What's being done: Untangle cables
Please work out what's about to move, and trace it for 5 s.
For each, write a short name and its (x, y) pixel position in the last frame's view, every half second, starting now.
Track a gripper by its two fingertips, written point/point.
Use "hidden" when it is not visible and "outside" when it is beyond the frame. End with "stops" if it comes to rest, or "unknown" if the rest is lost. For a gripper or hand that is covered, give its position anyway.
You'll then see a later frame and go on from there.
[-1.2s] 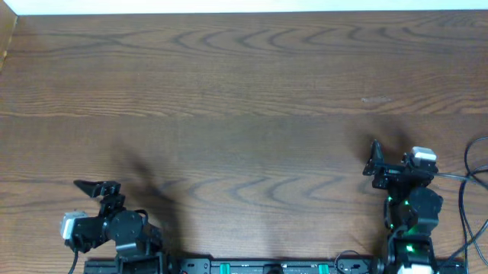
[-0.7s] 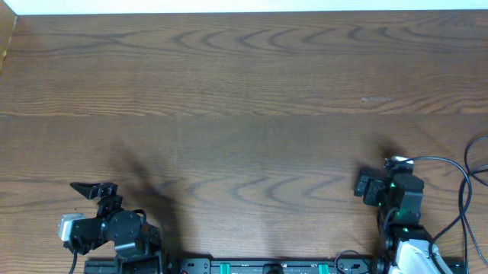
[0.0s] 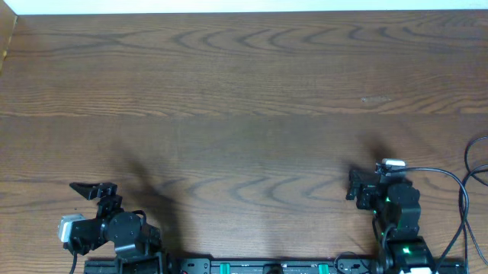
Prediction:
robot's left gripper: (65, 226)/(76, 186) (65, 226)/(76, 186) (65, 226)/(76, 186) (65, 226)/(76, 186) (65, 226)/(76, 186) (74, 206)/(91, 171) (146, 158)/(174, 150) (173, 155)/(206, 167) (167, 151)/(204, 167) (135, 154)/(176, 155) (138, 155)/(179, 155)
robot's right gripper: (352, 172)/(389, 174) (356, 158)/(396, 158) (364, 153)/(406, 153) stops

